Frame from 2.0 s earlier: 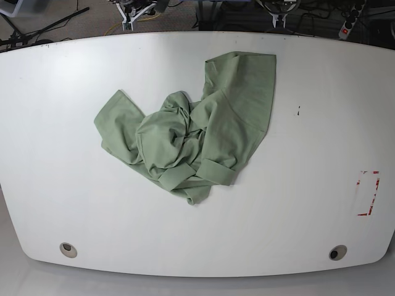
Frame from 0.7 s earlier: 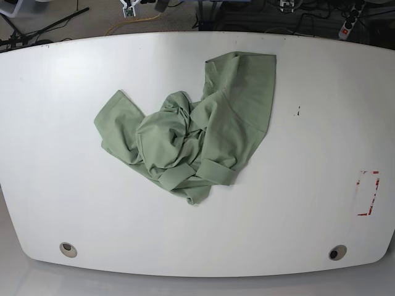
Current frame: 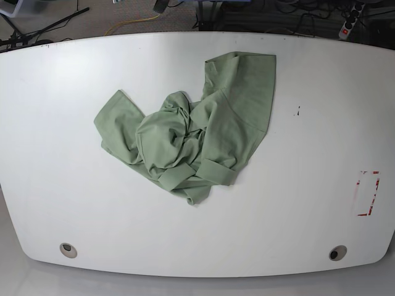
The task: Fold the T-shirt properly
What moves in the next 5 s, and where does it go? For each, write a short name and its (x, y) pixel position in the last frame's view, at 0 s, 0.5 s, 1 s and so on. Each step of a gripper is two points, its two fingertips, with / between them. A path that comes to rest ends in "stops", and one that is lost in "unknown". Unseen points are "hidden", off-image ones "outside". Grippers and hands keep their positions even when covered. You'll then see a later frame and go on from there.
green T-shirt: (193, 128) (193, 128) (193, 128) (193, 128) (193, 128) (193, 128) (194, 129) (189, 146) (173, 183) (164, 215) (176, 215)
robot's left gripper: outside (320, 20)/(290, 17) (321, 55)/(292, 52) (320, 56)/(292, 54) (320, 56)/(292, 54) (320, 57)/(292, 54) (321, 64)/(293, 62) (324, 84)/(295, 81) (302, 111)/(273, 104) (228, 136)/(203, 122) (172, 135)/(152, 117)
robot's right gripper: outside (130, 17)/(123, 18) (132, 64)/(119, 67) (135, 118)/(117, 121) (135, 166)/(117, 170) (155, 174)/(139, 180) (162, 170)/(158, 171) (164, 232)/(163, 232) outside outside outside

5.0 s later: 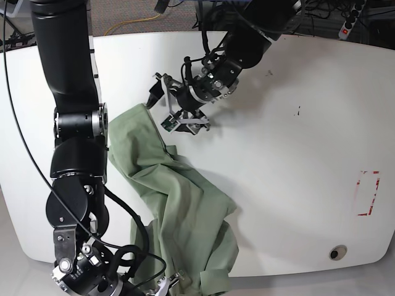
green T-shirt: (176, 215) (173, 213) (177, 201) (182, 189) (186, 178) (192, 171) (194, 168) (195, 168) (195, 168) (194, 169) (199, 180)
robot's left gripper: (172, 135)/(152, 117) (149, 133)/(133, 112) (144, 126)/(144, 126) (215, 132)/(214, 131) (291, 116)/(290, 115) (274, 110)/(256, 96) (307, 131)/(287, 120) (312, 132)/(294, 123) (307, 125)/(289, 116) (287, 128)/(282, 125) (305, 149)/(305, 148)
robot's right gripper: outside outside outside outside (122, 286)/(121, 287) (128, 277)/(127, 278) (130, 271)/(129, 271) (131, 269)/(130, 269) (130, 269)/(129, 269) (133, 269)/(133, 269) (113, 281)/(112, 281)

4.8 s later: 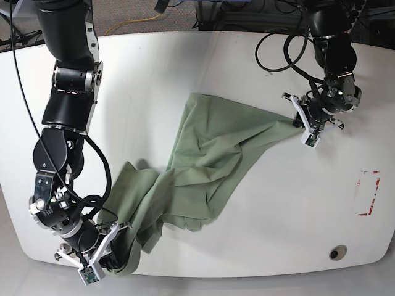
green T-shirt: (194, 170) (207, 194) (244, 254) (213, 222) (225, 155) (225, 146) (226, 139) (226, 138) stops
robot's left gripper: (296, 131)/(295, 131) (332, 187)/(332, 187) outside outside (369, 136)/(368, 136) (369, 108)/(369, 107) (367, 96)/(366, 95) (369, 95)/(369, 95) (364, 92)/(363, 92) (365, 97)/(364, 96) (365, 97)/(364, 97)
robot's right gripper: (116, 270)/(115, 270) outside outside (68, 262)/(67, 262) (86, 168)/(85, 168) (95, 116)/(95, 116) (110, 95)/(95, 95) (101, 159)/(83, 159) (142, 190)/(122, 191) (156, 184)/(137, 184) (179, 180)/(160, 181)

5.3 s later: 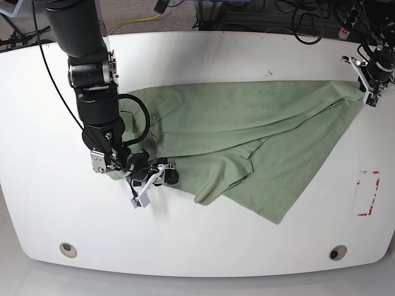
green T-shirt: (230, 138) (233, 137) (225, 142) (210, 171) (235, 244) (227, 217) (223, 190) (224, 165) (226, 143) (226, 132) (226, 127)
robot's left gripper: (365, 97)/(364, 97) (367, 105)/(366, 105) (365, 108)/(364, 108) (356, 158)/(355, 157) (391, 245)/(390, 245) outside (373, 175)/(372, 175) (374, 131)/(374, 131) (378, 110)/(378, 109) (378, 102)/(378, 102) (373, 94)/(372, 94)
robot's right gripper: (176, 180)/(163, 180) (179, 174)/(178, 174) (151, 186)/(150, 186) (142, 229)/(141, 229) outside outside (115, 209)/(114, 210) (127, 141)/(126, 142) (127, 104)/(125, 105) (133, 62)/(132, 63) (138, 56)/(127, 60)

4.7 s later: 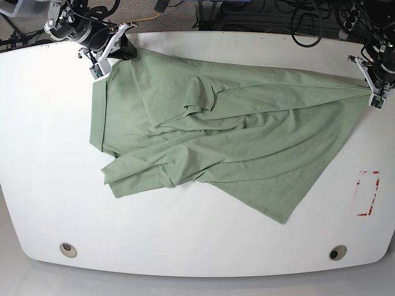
green T-shirt: (226, 127) (226, 127) (225, 128) (211, 138) (193, 159) (198, 197) (211, 241) (198, 232) (190, 190) (195, 155) (200, 127)
robot's left gripper: (374, 94)/(373, 94) (373, 94)/(372, 94) (373, 95)/(372, 95) (332, 144)/(331, 143) (303, 205)/(302, 204) (339, 264)/(338, 263) outside (359, 277)/(358, 276) (333, 193)/(332, 193) (338, 116)/(337, 115) (355, 68)/(354, 67)
robot's right gripper: (133, 58)/(132, 58) (141, 57)/(126, 63) (143, 60)/(143, 60) (106, 101)/(105, 101) (82, 181)/(81, 181) (65, 271)/(64, 271) outside (51, 266)/(50, 266) (64, 180)/(64, 180) (84, 109)/(84, 109) (87, 74)/(87, 74)

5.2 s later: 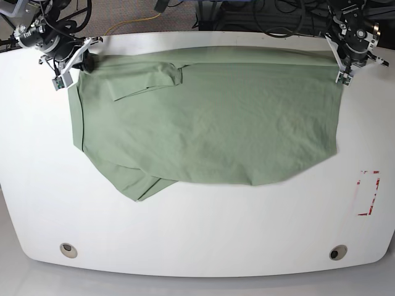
green T-shirt: (201, 117) (202, 126) (202, 130) (202, 130) (202, 131) (202, 128) (201, 112) (204, 101) stops
robot's left gripper: (352, 70)/(351, 70) (362, 109)/(362, 109) (350, 125)/(350, 124) (360, 139)/(338, 129) (363, 119)/(342, 109) (339, 108)/(332, 105) (342, 77)/(340, 76) (349, 73)/(336, 67) (363, 108)/(349, 102) (368, 114)/(353, 109) (367, 113)/(353, 108)
robot's right gripper: (90, 69)/(90, 69) (92, 96)/(91, 96) (91, 110)/(91, 110) (89, 112)/(67, 114) (92, 81)/(72, 83) (89, 85)/(86, 85) (82, 74)/(81, 74) (91, 60)/(70, 65) (94, 117)/(72, 123) (114, 156)/(94, 163) (132, 179)/(115, 183)

